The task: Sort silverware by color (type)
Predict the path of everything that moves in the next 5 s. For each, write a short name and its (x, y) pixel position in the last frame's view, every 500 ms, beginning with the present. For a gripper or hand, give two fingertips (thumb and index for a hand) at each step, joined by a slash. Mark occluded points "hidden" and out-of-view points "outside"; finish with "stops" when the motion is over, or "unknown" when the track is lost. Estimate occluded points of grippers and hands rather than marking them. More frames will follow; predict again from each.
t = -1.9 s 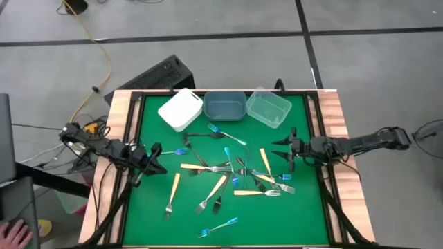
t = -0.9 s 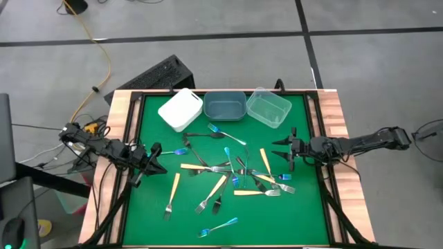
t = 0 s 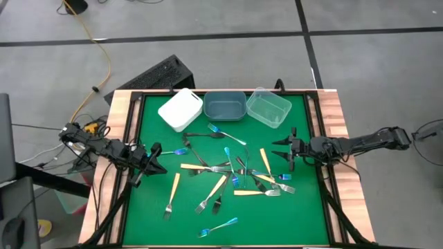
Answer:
robot's left gripper: (166, 173)/(166, 173) (170, 162)/(170, 162) (170, 161)/(170, 161) (169, 145)/(169, 145) (168, 139)/(168, 139) (167, 136)/(167, 136) (160, 126)/(160, 126) (146, 113)/(144, 115) (151, 114)/(149, 118) (154, 115)/(152, 120) (155, 117)/(154, 121)
robot's right gripper: (271, 152)/(272, 143) (271, 152)/(272, 143) (271, 152)/(272, 143) (271, 147)/(273, 139) (271, 145)/(271, 141) (271, 145)/(271, 142) (275, 139)/(274, 135) (278, 131)/(279, 124) (272, 142)/(279, 137) (266, 158)/(274, 153) (264, 167)/(272, 162)

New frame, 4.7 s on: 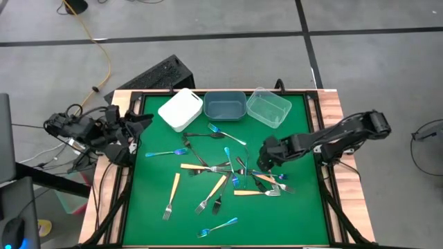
wooden-handled fork: (269, 169) (269, 167) (270, 166) (262, 159) (248, 152) (231, 128) (226, 98) (229, 91) (227, 98) (227, 102) (228, 107)
wooden-handled fork: (275, 183) (275, 180) (276, 177) (275, 172) (290, 154) (293, 150) stops
iridescent blue fork: (271, 174) (271, 172) (271, 170) (270, 164) (278, 157) (282, 153) stops
robot's right gripper: (265, 162)/(273, 157) (264, 169)/(273, 164) (269, 168)/(270, 167) (260, 161)/(261, 161) (247, 151)/(248, 150) (226, 132)/(227, 130) (224, 94)/(224, 93) (220, 97)/(221, 95) (223, 98)/(224, 97) (227, 105)/(227, 104) (228, 112)/(229, 111)

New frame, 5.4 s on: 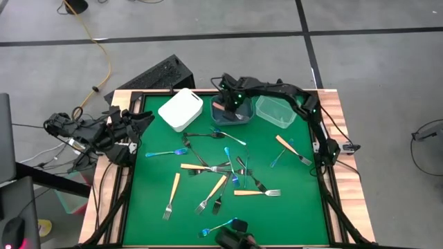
hand on the right: (244, 246)/(248, 237) (242, 239)/(244, 226) (242, 236)/(244, 223) outside outside outside outside outside outside outside outside
robot's right gripper: (226, 113)/(227, 108) (219, 101)/(222, 94) (229, 93)/(233, 86) (263, 85)/(269, 79) (269, 106)/(275, 103) (256, 113)/(261, 110) (248, 103)/(252, 100) (247, 96)/(251, 92) (233, 126)/(234, 120) (236, 129)/(237, 123) (228, 125)/(229, 119)

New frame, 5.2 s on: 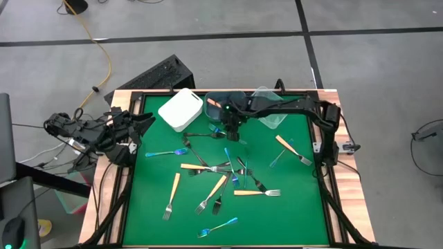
robot's left gripper: (153, 114)/(156, 118) (153, 115)/(156, 118) (153, 115)/(156, 118) (153, 115)/(156, 119) (153, 115)/(156, 119) (153, 115)/(156, 119) (153, 115)/(156, 119) (153, 114)/(156, 118) (153, 115)/(156, 118) (158, 124)/(160, 129) (161, 139)/(163, 147)
robot's right gripper: (223, 130)/(224, 124) (215, 127)/(216, 122) (214, 119)/(215, 115) (212, 125)/(213, 120) (213, 120)/(214, 115) (222, 127)/(222, 122) (226, 128)/(227, 124) (229, 129)/(229, 124) (243, 112)/(245, 107) (275, 118)/(279, 114) (272, 148)/(276, 145)

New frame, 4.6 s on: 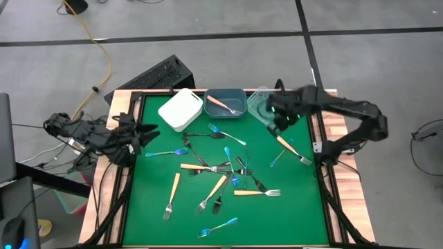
iridescent blue fork: (167, 153) (167, 153) (167, 153) (167, 153) (167, 152) (168, 152) (176, 158) (195, 142) (213, 126) (227, 115) (229, 115)
robot's left gripper: (158, 127)/(161, 133) (161, 140)/(164, 148) (164, 147)/(167, 154) (170, 146)/(173, 153) (170, 149)/(173, 156) (172, 153)/(172, 153) (185, 155)/(185, 155) (211, 133)/(211, 133) (226, 111)/(226, 111) (230, 106)/(230, 106) (233, 108)/(233, 108)
robot's right gripper: (279, 125)/(284, 122) (269, 149)/(273, 146) (265, 150)/(269, 147) (265, 148)/(269, 144) (266, 148)/(269, 144) (266, 148)/(269, 144) (256, 148)/(260, 144) (233, 135)/(234, 130) (227, 122)/(228, 115) (225, 121)/(227, 110) (224, 117)/(226, 108)

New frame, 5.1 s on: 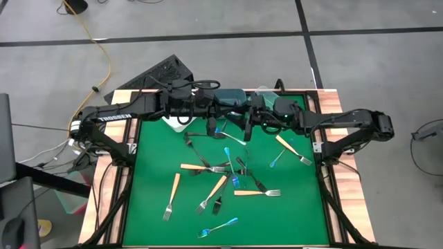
iridescent blue fork: (229, 115) (230, 111) (224, 101) (197, 106) (186, 107) (182, 108) (181, 110) (182, 112) (183, 114) (185, 119) (186, 120)
robot's left gripper: (233, 108)/(233, 108) (231, 106)/(231, 106) (200, 96)/(202, 100) (172, 95)/(173, 98) (161, 98)/(163, 101) (158, 98)/(161, 101) stops
robot's right gripper: (224, 115)/(226, 107) (226, 112)/(226, 111) (223, 104)/(223, 104) (192, 107)/(192, 107) (175, 108)/(175, 108) (184, 106)/(184, 106) (179, 109)/(179, 108) (182, 111)/(182, 111) (182, 112)/(181, 110) (184, 108)/(184, 103) (182, 119)/(181, 114)

